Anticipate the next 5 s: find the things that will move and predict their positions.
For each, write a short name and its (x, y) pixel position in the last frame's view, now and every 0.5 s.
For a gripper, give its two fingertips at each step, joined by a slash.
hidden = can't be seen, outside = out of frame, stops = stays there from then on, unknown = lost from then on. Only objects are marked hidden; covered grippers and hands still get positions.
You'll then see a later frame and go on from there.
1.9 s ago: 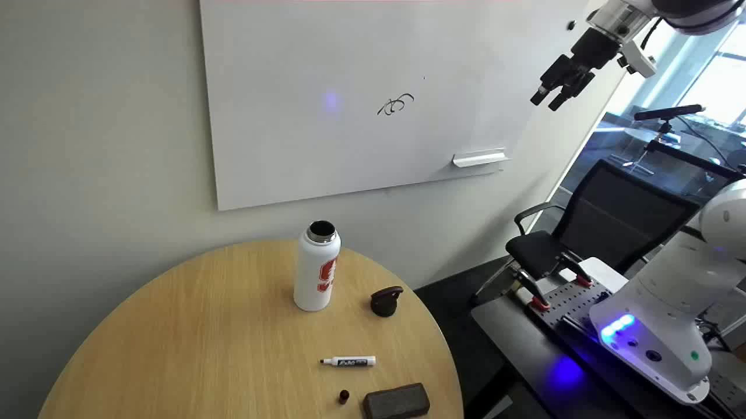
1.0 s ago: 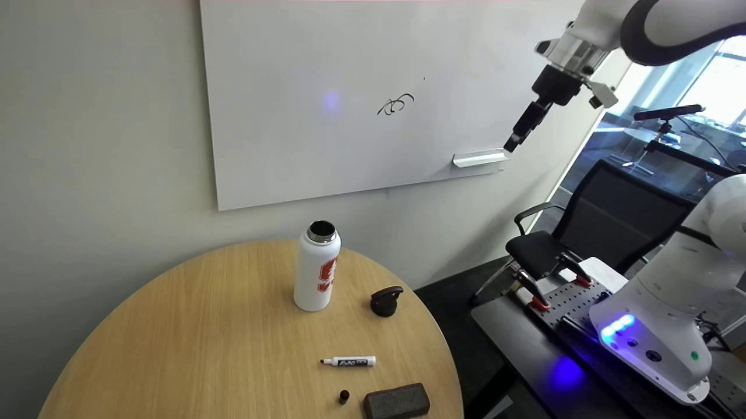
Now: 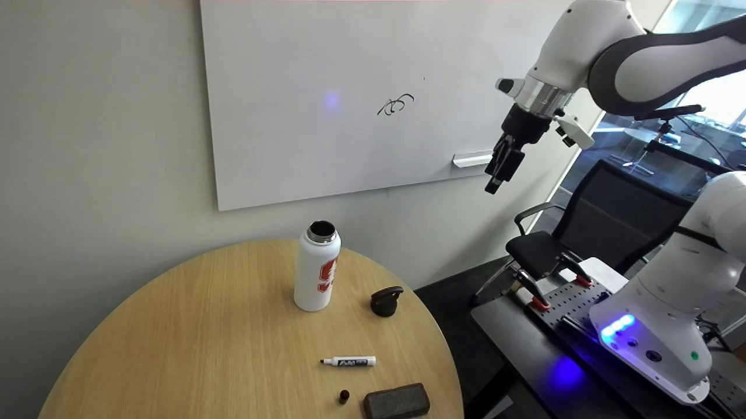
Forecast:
black bottle lid: (386, 301) (386, 301) (386, 301) (386, 301) (386, 301) (386, 301) (386, 301) (387, 305) (393, 280) (400, 250) (409, 218)
gripper: (488, 173)/(489, 191) (442, 217)/(454, 242) (401, 257)/(419, 282) (385, 265)/(402, 289) (383, 267)/(401, 291) (382, 277)/(401, 301) (386, 287)/(397, 301) (389, 293)/(393, 298) (392, 271)/(395, 276) (406, 231)/(411, 237) (411, 203)/(416, 210)

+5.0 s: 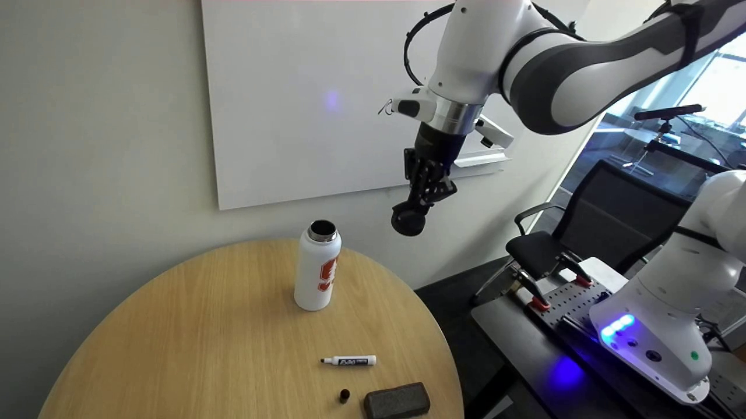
black bottle lid: (409, 218) (402, 215) (377, 205) (354, 210) (344, 213) (336, 215) (331, 216) (327, 217) stops
gripper: (411, 203)/(416, 210) (406, 200)/(411, 206) (380, 188)/(386, 194) (354, 194)/(360, 199) (342, 197)/(349, 202) (337, 199)/(343, 204) (331, 201)/(337, 206) (327, 203)/(333, 208) stops

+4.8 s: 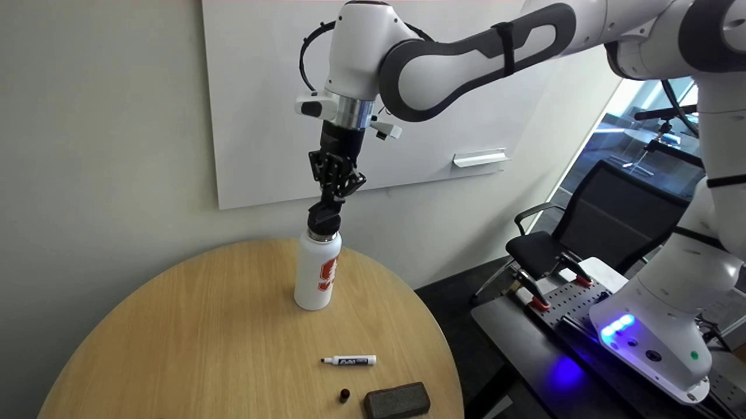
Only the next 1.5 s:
gripper: (325, 204)/(331, 208) (325, 207)/(331, 211) (319, 201)/(338, 214) (312, 181)/(342, 202)

